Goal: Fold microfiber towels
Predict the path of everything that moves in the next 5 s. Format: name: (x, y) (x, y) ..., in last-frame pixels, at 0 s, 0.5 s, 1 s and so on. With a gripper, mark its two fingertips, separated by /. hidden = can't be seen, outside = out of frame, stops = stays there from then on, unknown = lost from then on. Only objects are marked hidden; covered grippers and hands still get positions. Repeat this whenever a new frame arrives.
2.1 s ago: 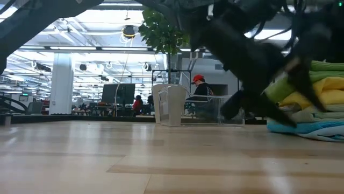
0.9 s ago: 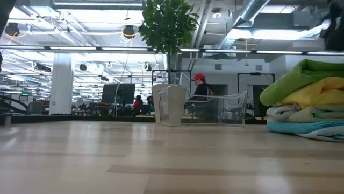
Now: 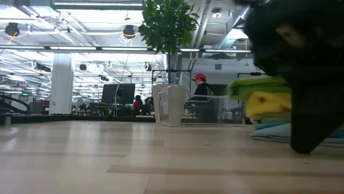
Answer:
stack of folded colorful microfiber towels: (302, 109) (309, 102) (309, 102) (309, 102) (287, 102) (268, 101) (255, 101) (242, 100) stops
robot's left gripper: outside outside outside (232, 39)/(248, 9) (294, 72)/(303, 58) outside outside outside (142, 7)/outside (124, 16)/outside (149, 54)/(192, 16)
robot's right gripper: (307, 148)/(307, 148) (317, 54)/(317, 54) (316, 42)/(316, 42) (327, 72)/(327, 72) outside (320, 136)/(320, 136) (289, 83)/(292, 85) (312, 54)/(325, 66) (304, 68)/(318, 88) (305, 67)/(320, 91) (290, 88)/(308, 107)

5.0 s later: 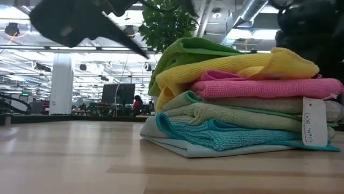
stack of folded colorful microfiber towels: (242, 100) (243, 102) (244, 104) (245, 106) (246, 106) (244, 83) (242, 61) (230, 63) (215, 72) (206, 86) (207, 99)
robot's left gripper: (149, 54)/(192, 16) (151, 90)/(194, 55) (175, 134)/(213, 99) (185, 146)/(226, 112) (204, 163)/(236, 133) (227, 131)/(236, 120) (224, 85)/(232, 77) (207, 52)/(213, 46) (185, 72)/(191, 69) (178, 93)/(184, 91) (170, 98)/(182, 95)
robot's right gripper: (290, 88)/(308, 107) (290, 94)/(307, 112) (269, 113)/(288, 134) (262, 119)/(280, 143) (257, 128)/(270, 147) (258, 113)/(262, 121) (246, 73)/(250, 81) (226, 45)/(229, 50) (212, 70)/(216, 73) (214, 90)/(217, 92) (217, 93)/(226, 97)

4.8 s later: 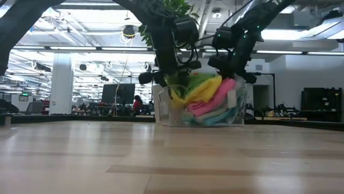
stack of folded colorful microfiber towels: (207, 100) (206, 98) (204, 99) (202, 101) (201, 102) (200, 102) (199, 99) (200, 101) (200, 102) (200, 105) (199, 106)
robot's left gripper: (170, 98)/(179, 96) (172, 98)/(188, 93) (173, 83)/(194, 76) (174, 83)/(196, 75) (174, 83)/(195, 76) (175, 83)/(197, 75) (179, 79)/(200, 69) (183, 73)/(204, 62) (181, 55)/(201, 40) (175, 49)/(196, 35) (175, 48)/(196, 34)
robot's right gripper: (220, 95)/(224, 96) (217, 91)/(227, 95) (217, 85)/(227, 88) (224, 73)/(233, 76) (220, 98)/(221, 98) (219, 104)/(220, 104) (221, 76)/(222, 77) (216, 92)/(222, 94) (214, 60)/(221, 65) (212, 91)/(215, 92) (213, 112)/(216, 113)

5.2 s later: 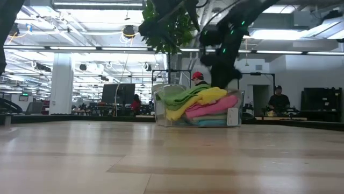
robot's left gripper: (176, 46)/(198, 31) (173, 11)/outside outside (93, 46)/(93, 19) (81, 48)/(74, 22) (81, 57)/(73, 36) (77, 66)/(69, 49) stops
robot's right gripper: (213, 97)/(216, 98) (232, 39)/(233, 43) outside/(276, 4) (275, 29)/(274, 35) (265, 41)/(265, 48) (259, 61)/(260, 66) stops

